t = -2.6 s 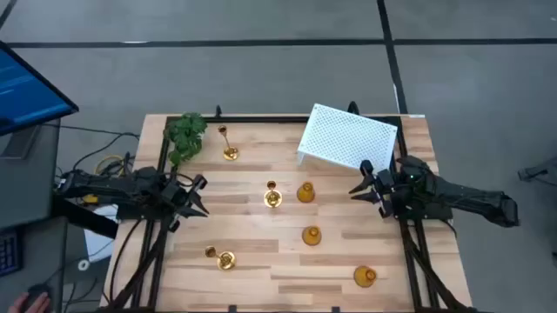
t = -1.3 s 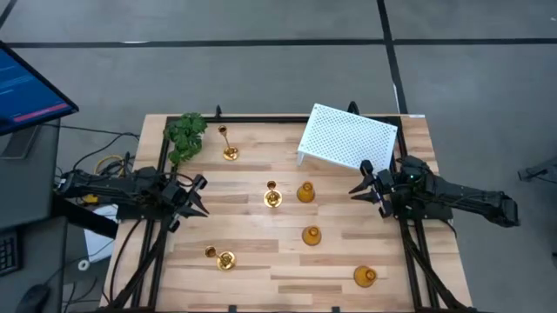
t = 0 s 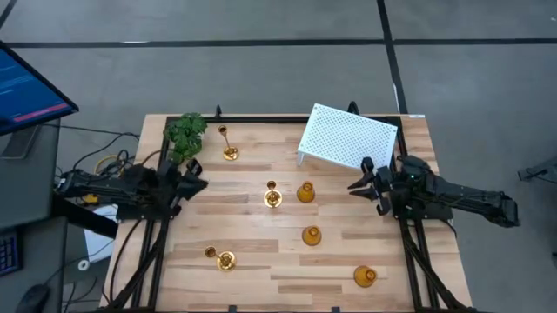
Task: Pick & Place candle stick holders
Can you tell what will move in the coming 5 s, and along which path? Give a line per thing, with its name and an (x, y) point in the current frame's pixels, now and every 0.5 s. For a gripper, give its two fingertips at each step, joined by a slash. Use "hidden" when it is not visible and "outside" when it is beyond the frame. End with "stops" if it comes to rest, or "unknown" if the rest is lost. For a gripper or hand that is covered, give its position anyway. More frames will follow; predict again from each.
left gripper: (208, 183)/(208, 182) (217, 172)/(217, 170) (226, 160)/(225, 158) (222, 139)/(216, 137) (219, 115)/(193, 111) (217, 124)/(190, 118) (215, 141)/(193, 133) (218, 151)/(198, 141) (223, 141)/(206, 132) (232, 143)/(219, 133) (233, 142)/(226, 137)
right gripper: (347, 188)/(349, 193) (366, 172)/(368, 178) (385, 157)/(386, 162) (407, 143)/(408, 149) (423, 119)/(423, 126) (423, 115)/(423, 121) (419, 115)/(418, 121) stops

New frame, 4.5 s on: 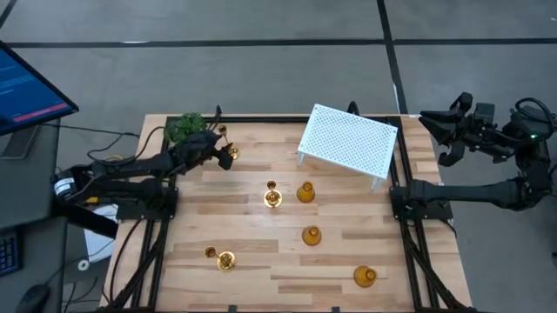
medium gold candlestick holder: (228, 144) (228, 144) (232, 138) (247, 123) (273, 112) (300, 101) (314, 95) (319, 100) (324, 104) stops
left gripper: (232, 143)/(219, 133) (233, 142)/(226, 137) (233, 134)/(231, 132) (248, 120)/(246, 117) (275, 108)/(273, 106) (302, 97)/(300, 94) (318, 91)/(316, 89) (323, 97)/(321, 95) (327, 101)/(326, 98) stops

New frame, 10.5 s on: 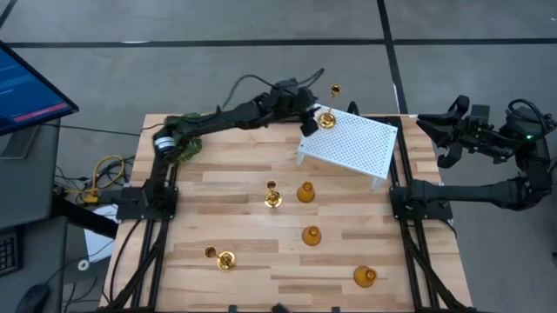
tall gold candlestick holder: (220, 257) (220, 257) (220, 257) (220, 257) (220, 257) (220, 257) (220, 257) (220, 257) (220, 257) (220, 257) (225, 246)
left gripper: (322, 106)/(318, 96) (260, 121)/(258, 108) (217, 183)/(215, 170) (199, 208)/(200, 196) (199, 229)/(202, 217) (200, 248)/(204, 236) (208, 255)/(214, 243) (212, 258)/(218, 245) (216, 260)/(221, 247) (222, 261)/(226, 250) (228, 246)/(229, 243)
right gripper: (417, 116)/(416, 122) (417, 116)/(416, 122) (419, 114)/(418, 120) (420, 113)/(418, 119) (420, 111)/(419, 117) (422, 110)/(421, 116) (426, 106)/(425, 112) stops

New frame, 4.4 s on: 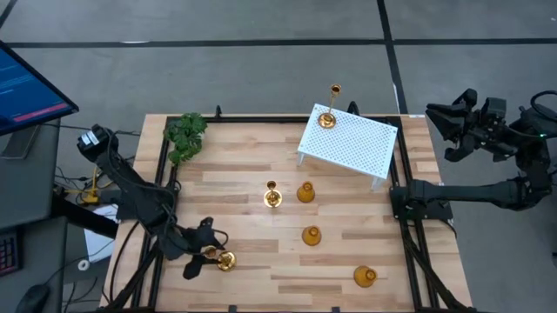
tall gold candlestick holder: (220, 257) (221, 255) (240, 212) (272, 177) (303, 155) (318, 145) (334, 135) (342, 129) stops
left gripper: (222, 263)/(226, 250) (225, 255)/(225, 251) (243, 211)/(243, 208) (275, 176)/(275, 173) (307, 154)/(307, 152) (323, 144)/(322, 142) (338, 135)/(337, 132) (346, 129)/(345, 126) stops

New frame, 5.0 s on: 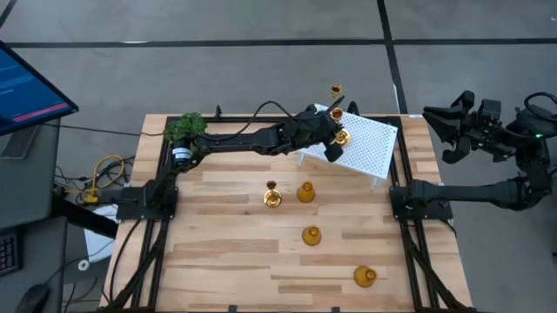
tall gold candlestick holder: (339, 127) (342, 128) (348, 117) (347, 118) (345, 121) (346, 123) (348, 121) (351, 118) (354, 115) (360, 109) (361, 109)
left gripper: (343, 128)/(342, 125) (345, 130)/(342, 124) (342, 132)/(340, 125) (315, 123)/(312, 116) (257, 99)/(253, 94) (245, 106)/(241, 101) stops
right gripper: (424, 108)/(422, 114) (424, 107)/(423, 113) (404, 111)/(403, 119) (374, 119)/(370, 130) (373, 123)/(364, 134) (355, 128)/(347, 138) (349, 123)/(342, 131) (349, 121)/(344, 126) (350, 119)/(347, 122) (355, 113)/(352, 115) (356, 113)/(353, 116)

